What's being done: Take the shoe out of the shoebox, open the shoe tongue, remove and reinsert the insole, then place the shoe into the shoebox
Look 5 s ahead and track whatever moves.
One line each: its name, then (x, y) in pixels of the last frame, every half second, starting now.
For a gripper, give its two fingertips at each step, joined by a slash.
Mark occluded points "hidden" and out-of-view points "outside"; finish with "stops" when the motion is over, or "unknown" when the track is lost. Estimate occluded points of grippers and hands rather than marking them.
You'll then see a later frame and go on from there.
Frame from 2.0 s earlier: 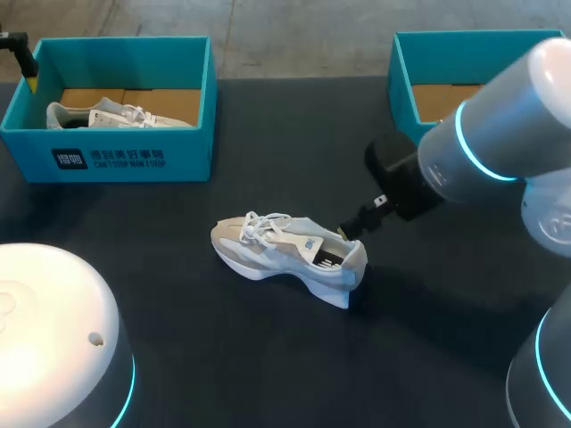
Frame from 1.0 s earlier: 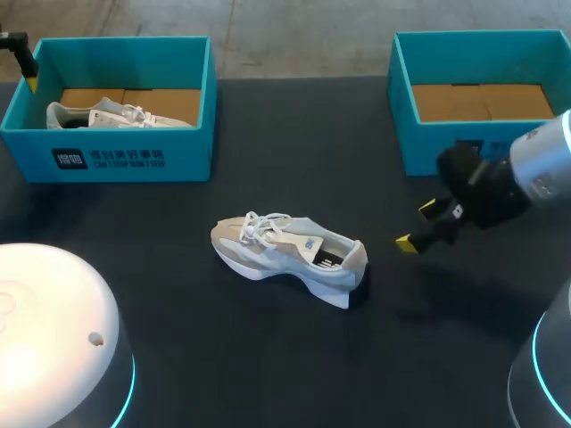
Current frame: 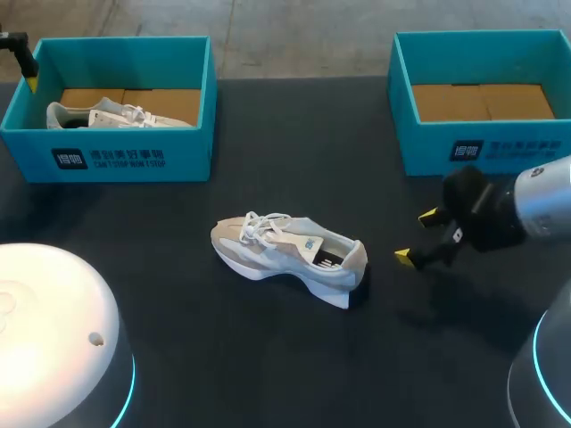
robot's right gripper: (401, 257)/(422, 225) (407, 258)/(420, 221) (409, 264)/(417, 226) (402, 275)/(410, 237) (410, 281)/(417, 242) (424, 287)/(430, 248) (423, 294)/(429, 254) (417, 298)/(425, 259) (402, 301)/(412, 263) (392, 297)/(403, 259) (378, 298)/(390, 260)

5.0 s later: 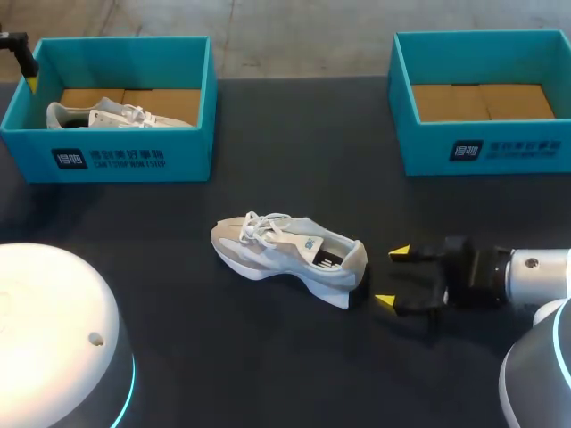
robot's right gripper: (378, 298)/(390, 260) (367, 298)/(381, 261) (357, 297)/(374, 261) (348, 296)/(365, 261) (343, 293)/(359, 258) (346, 286)/(357, 259) (353, 283)/(359, 255) (355, 284)/(362, 248) (360, 286)/(371, 250) (358, 285)/(369, 250) (352, 283)/(363, 248)

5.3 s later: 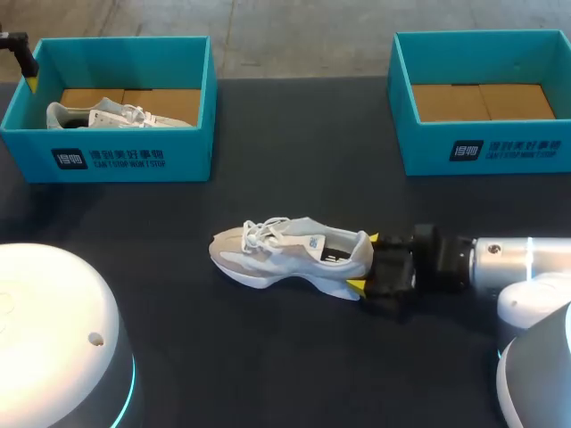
robot's right gripper: (348, 283)/(359, 247) (344, 280)/(354, 245) (346, 279)/(356, 244) (355, 278)/(363, 242) (352, 276)/(356, 240) (347, 278)/(350, 242) (341, 280)/(344, 243) (339, 279)/(341, 244) (340, 279)/(341, 247) (342, 286)/(341, 253) (341, 289)/(341, 255)

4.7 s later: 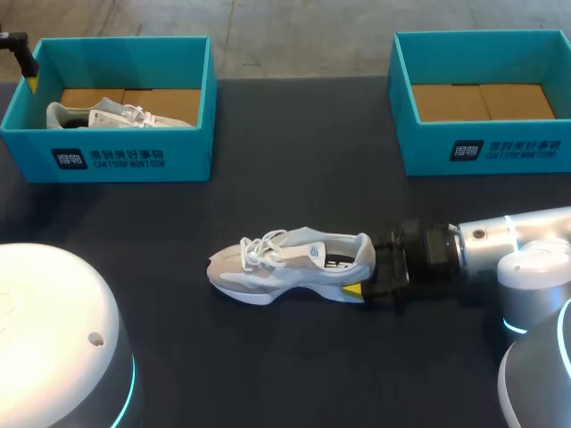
robot's left gripper: (31, 89)/outside (31, 89)/outside (31, 89)/outside (31, 89)/outside (49, 94)/outside (72, 87)/(21, 103) (83, 89)/(40, 110) (91, 106)/(57, 129) (114, 145)/(106, 173) (126, 158)/(141, 183) (149, 186)/(182, 204)

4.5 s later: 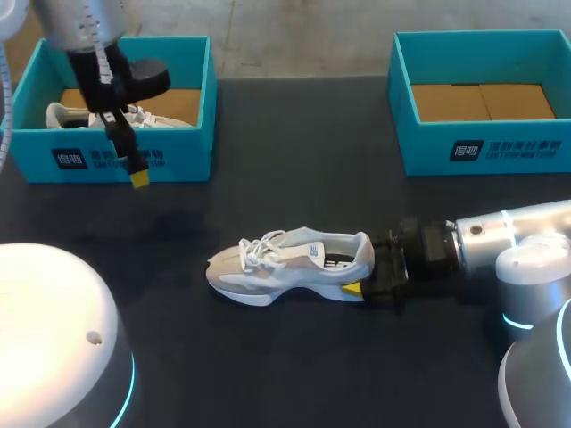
robot's left gripper: (126, 158)/(141, 183) (149, 186)/(182, 204) (189, 205)/(236, 212) (213, 207)/(262, 216) (236, 230)/(286, 239) (271, 236)/(320, 245) (280, 242)/(327, 252) (273, 248)/(318, 261) (263, 242)/(306, 257) (257, 241)/(297, 251) (274, 246)/(296, 251)

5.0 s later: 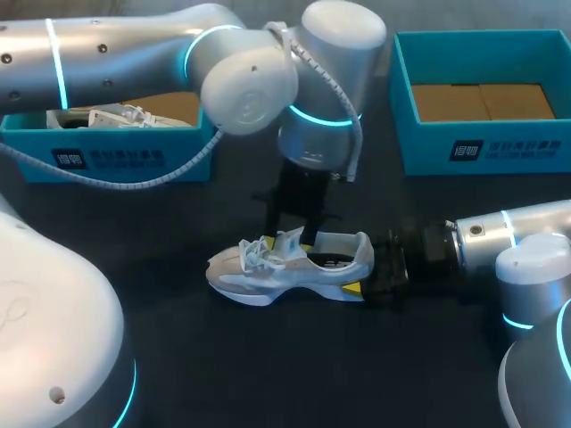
robot's left gripper: (274, 246)/(296, 251) (285, 245)/(296, 247) (270, 241)/(273, 242) (224, 246)/(226, 246) (211, 261)/(216, 260) (198, 243)/(221, 243) (203, 216)/(221, 220) (220, 218)/(221, 219) (230, 208)/(230, 209) (240, 195)/(240, 195) (280, 208)/(280, 209)

